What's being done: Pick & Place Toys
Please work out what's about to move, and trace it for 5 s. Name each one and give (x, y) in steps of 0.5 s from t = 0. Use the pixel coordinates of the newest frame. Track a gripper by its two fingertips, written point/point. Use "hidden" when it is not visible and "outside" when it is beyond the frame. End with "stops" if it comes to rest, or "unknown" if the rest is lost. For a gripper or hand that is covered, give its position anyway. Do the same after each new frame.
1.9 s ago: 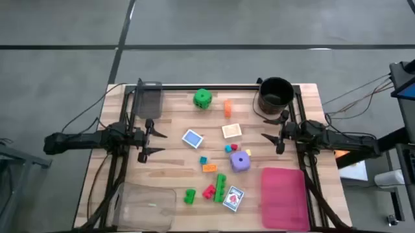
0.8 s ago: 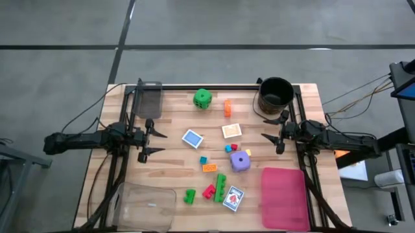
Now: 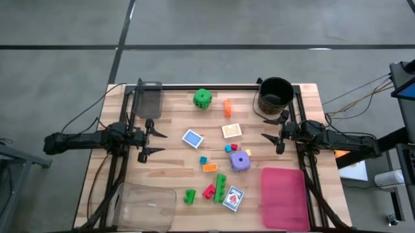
robot's left gripper: (167, 138)/(165, 149) (167, 137)/(165, 149) (167, 129)/(167, 140) (167, 128)/(168, 138) (166, 127)/(168, 138) (165, 121)/(167, 132) (159, 111)/(166, 125) (163, 118)/(166, 129) (172, 125)/(174, 138) (187, 125)/(188, 142) (195, 131)/(192, 148)
robot's right gripper: (261, 134)/(262, 123) (261, 134)/(262, 123) (261, 134)/(262, 123) (262, 133)/(263, 122) (264, 119)/(268, 111) (257, 125)/(260, 116) (240, 129)/(243, 119) (217, 140)/(220, 128) (212, 147)/(213, 135) (215, 151)/(216, 138) (222, 159)/(222, 146)

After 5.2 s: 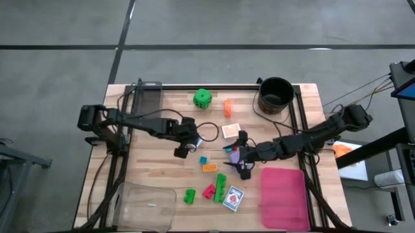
robot's left gripper: (195, 131)/(191, 147) (197, 128)/(192, 143) (195, 130)/(189, 144) (193, 131)/(190, 144) (192, 132)/(191, 143) (196, 134)/(195, 141) (190, 134)/(190, 136) (198, 127)/(198, 139) (203, 129)/(201, 145) stops

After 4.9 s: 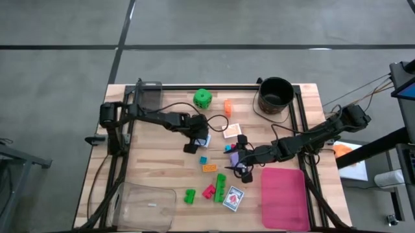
blue card deck: (200, 140) (200, 140) (200, 140) (201, 141) (195, 136) (182, 118) (167, 101) (156, 96) (152, 97) stops
robot's left gripper: (203, 131)/(199, 146) (200, 135)/(198, 146) (200, 135)/(197, 146) (202, 136)/(200, 147) (198, 130)/(198, 143) (180, 113)/(184, 123) (161, 96)/(171, 102) (151, 94)/(162, 98) (148, 95)/(160, 99) (146, 95)/(158, 99) (167, 101)/(175, 109)
robot's right gripper: (225, 167)/(224, 154) (225, 168)/(224, 155) (225, 168)/(224, 155) (225, 168)/(224, 155) (225, 168)/(224, 155) (225, 168)/(224, 155) (225, 168)/(224, 155) (225, 168)/(224, 155) (225, 168)/(224, 155) (225, 168)/(224, 155) (223, 156)/(225, 144)

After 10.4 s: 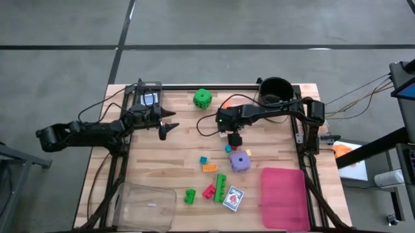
pale orange card deck: (228, 130) (217, 129) (215, 131) (213, 132) (213, 132) (213, 132) (213, 132) (213, 132) (213, 132) (213, 132) (211, 135)
robot's left gripper: (176, 114)/(179, 124) (176, 114)/(179, 125) (176, 115)/(179, 125) (176, 115)/(179, 125) (179, 118)/(180, 129) (179, 118)/(180, 130) (185, 124)/(185, 139) (203, 123)/(202, 140) (213, 121)/(211, 136) (213, 121)/(210, 136) (211, 126)/(209, 140)
robot's right gripper: (230, 136)/(229, 126) (218, 134)/(217, 124) (212, 140)/(211, 130) (215, 137)/(215, 136) (205, 137)/(205, 135) (191, 154)/(188, 138) (203, 157)/(200, 140) (224, 160)/(223, 142) (233, 161)/(234, 142) stops

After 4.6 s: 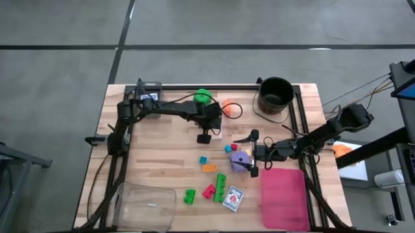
pale orange card deck: (213, 132) (211, 136) (211, 137) (211, 137) (212, 135) (212, 133) (213, 131) (189, 118) (168, 102) (159, 99) (154, 100)
robot's left gripper: (213, 123)/(210, 138) (210, 125)/(209, 140) (213, 127)/(211, 142) (211, 128)/(210, 142) (209, 127)/(208, 142) (209, 128)/(209, 139) (211, 126)/(212, 137) (188, 117)/(191, 128) (165, 101)/(173, 108) (148, 97)/(159, 100) (144, 98)/(158, 102)

